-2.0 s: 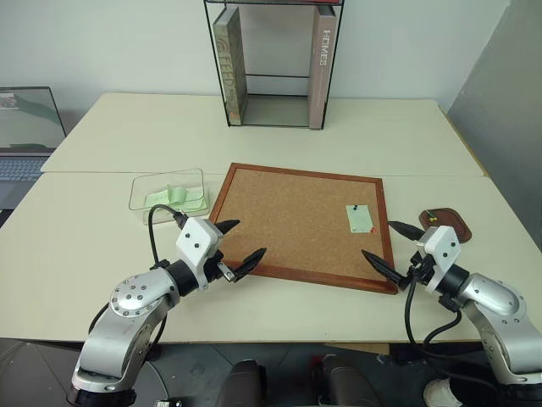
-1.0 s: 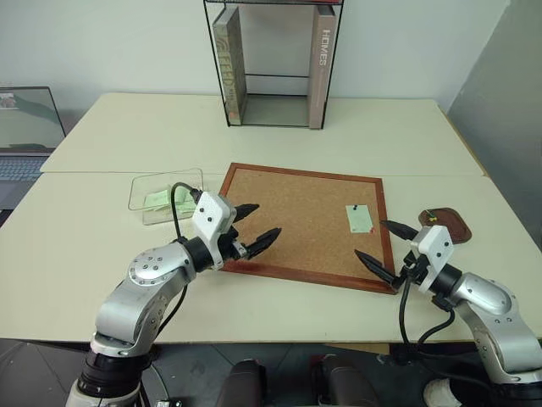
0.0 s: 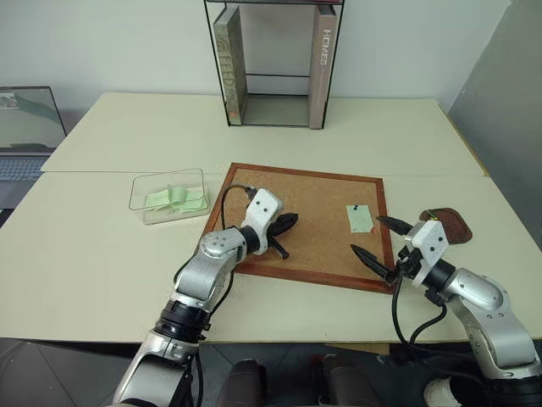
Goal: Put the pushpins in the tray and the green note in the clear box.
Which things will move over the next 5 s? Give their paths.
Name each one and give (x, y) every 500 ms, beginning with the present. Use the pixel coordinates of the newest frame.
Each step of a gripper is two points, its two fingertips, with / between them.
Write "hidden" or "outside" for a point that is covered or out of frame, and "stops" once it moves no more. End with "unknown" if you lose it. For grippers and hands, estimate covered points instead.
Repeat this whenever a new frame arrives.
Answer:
blue pushpin: (355, 208) (357, 208) (358, 208) (358, 208) hidden hidden hidden hidden hidden hidden (444, 227)
right gripper: (376, 218)/(351, 245) (373, 197)/(346, 215) (366, 200)/(346, 211) (359, 206)/(356, 209) (362, 189)/(359, 191) (391, 198)/(388, 200) (434, 220)/(430, 222) (433, 222)/(424, 226) (417, 220)/(400, 226) (402, 221)/(379, 229) (391, 223)/(372, 231)

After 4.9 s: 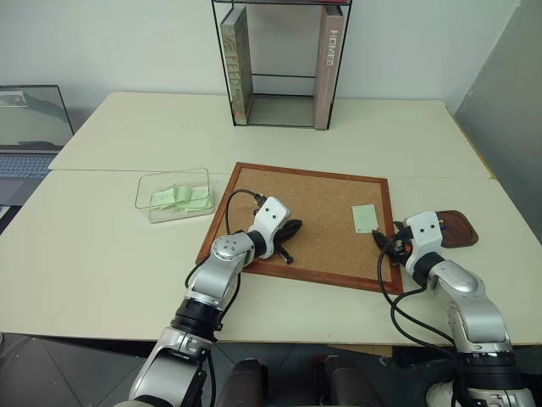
blue pushpin: (444, 227) (444, 227) (444, 227) hidden hidden hidden hidden (458, 232) stops
red pushpin: (378, 230) (379, 230) (379, 227) hidden hidden hidden hidden (453, 226) stops
green note: (365, 219) (366, 219) (366, 220) (365, 220) (365, 220) (365, 220) (365, 220) (365, 220) (366, 221) (366, 213) (356, 202)
left gripper: (302, 220)/(302, 223) (303, 222)/(303, 224) (303, 223)/(304, 226) (304, 225)/(305, 227) (304, 226)/(305, 228) (304, 226)/(305, 228) (304, 226)/(305, 228) (303, 226)/(304, 229) (304, 226)/(305, 229) (303, 226)/(304, 229) (306, 208)/(309, 214)
right gripper: (393, 222)/(372, 231) (386, 225)/(375, 230) (388, 225)/(385, 227) (423, 224)/(419, 226) (449, 224)/(445, 226) (454, 211)/(432, 220) (419, 211)/(395, 218) (385, 220)/(366, 229) (364, 226)/(357, 231) (362, 210)/(358, 213) (352, 197)/(350, 200)

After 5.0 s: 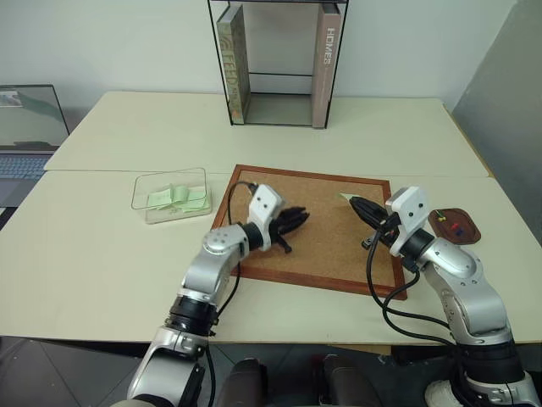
green note: (356, 202) (346, 202) (338, 204) (333, 206) (332, 208) (332, 209) (332, 209) (331, 211) (264, 184) (182, 175) (164, 173)
left gripper: (306, 208)/(309, 214) (312, 181)/(320, 205) (325, 191)/(328, 209) (332, 202)/(333, 212) (327, 207)/(332, 213) (325, 207)/(330, 212) (323, 207)/(329, 212) (321, 208)/(327, 213) (259, 184)/(263, 187) (178, 177)/(182, 179) (162, 174)/(165, 176)
right gripper: (352, 197)/(350, 200) (343, 196)/(340, 199) (337, 200)/(334, 203) (332, 202)/(330, 205) (341, 202)/(337, 206) (391, 206)/(384, 214) (441, 210)/(431, 221) (452, 210)/(435, 220) (382, 197)/(361, 220) (309, 189)/(291, 211) (287, 191)/(269, 213)

